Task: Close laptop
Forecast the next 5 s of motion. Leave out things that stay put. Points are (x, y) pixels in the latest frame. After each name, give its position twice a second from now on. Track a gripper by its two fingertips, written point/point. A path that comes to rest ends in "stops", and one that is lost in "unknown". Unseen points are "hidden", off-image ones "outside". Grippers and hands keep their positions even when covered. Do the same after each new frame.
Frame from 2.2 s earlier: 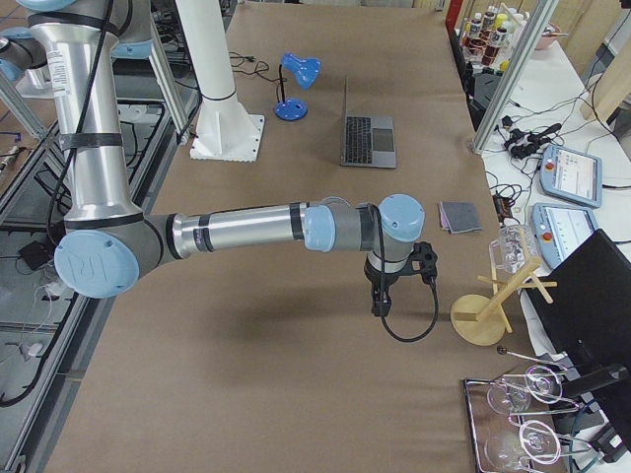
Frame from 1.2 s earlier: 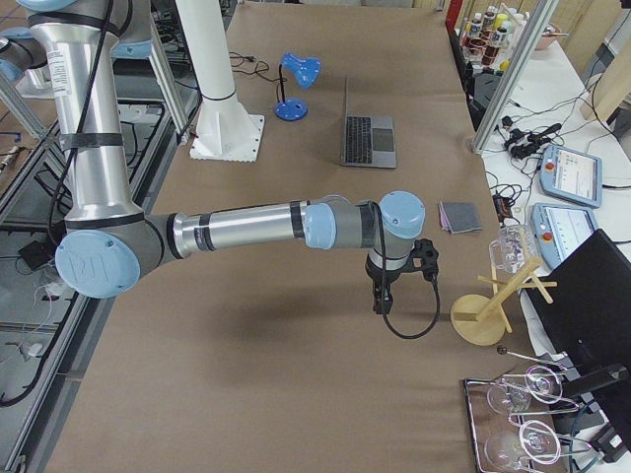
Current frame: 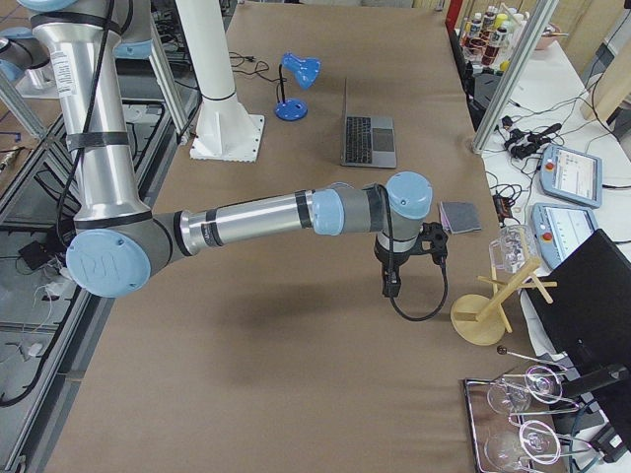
left black gripper: outside outside outside (353, 55)/(356, 56) (345, 64)/(347, 64) (337, 68)/(340, 68) (335, 70)/(338, 70) (335, 72)/(338, 72) (338, 75)/(341, 75) (342, 80)/(345, 80) (351, 85)/(354, 85)
right black gripper: (387, 297)/(393, 297) (378, 255)/(384, 255) (369, 213)/(375, 214) (354, 180)/(360, 181) (332, 162)/(338, 163) (321, 152)/(326, 153) (323, 141)/(328, 142) (329, 130)/(334, 131) (338, 125)/(343, 126) (350, 126)/(355, 127) (364, 127)/(369, 128)

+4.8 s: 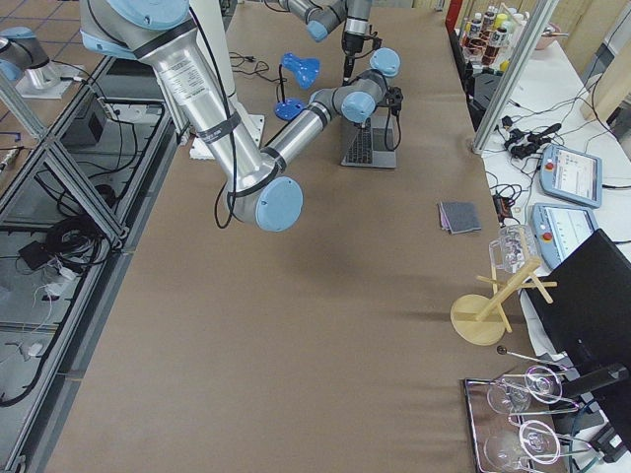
left black gripper: (345, 83)/(348, 83) (359, 87)/(362, 87) (372, 93)/(375, 93) (382, 100)/(385, 100) (387, 107)/(390, 107) (386, 112)/(389, 112) (390, 98)/(393, 98) (397, 78)/(400, 78) (403, 59)/(406, 59) (392, 12)/(395, 12) outside
right black gripper: (357, 127)/(362, 128) (373, 127)/(378, 128) (387, 129)/(392, 130) (395, 135)/(401, 136) (396, 142)/(401, 143) (389, 149)/(394, 149) (398, 158)/(403, 158) (412, 167)/(417, 167) (426, 177)/(431, 177) (446, 234)/(451, 234) (421, 294)/(427, 294)

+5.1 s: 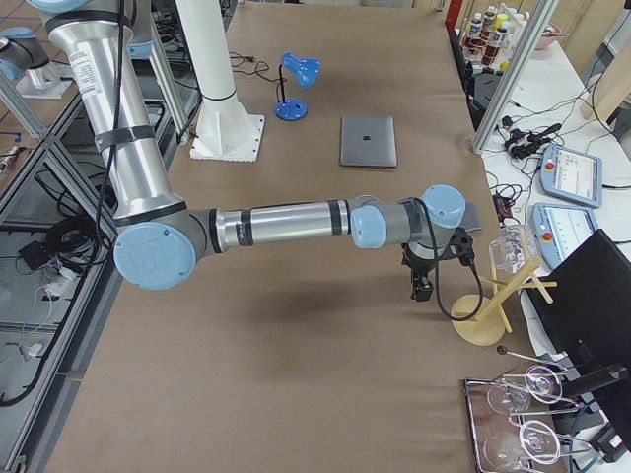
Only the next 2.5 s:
right black gripper: (418, 301)/(424, 301) (406, 315)/(412, 315) (394, 329)/(400, 329) (386, 338)/(392, 338) stops

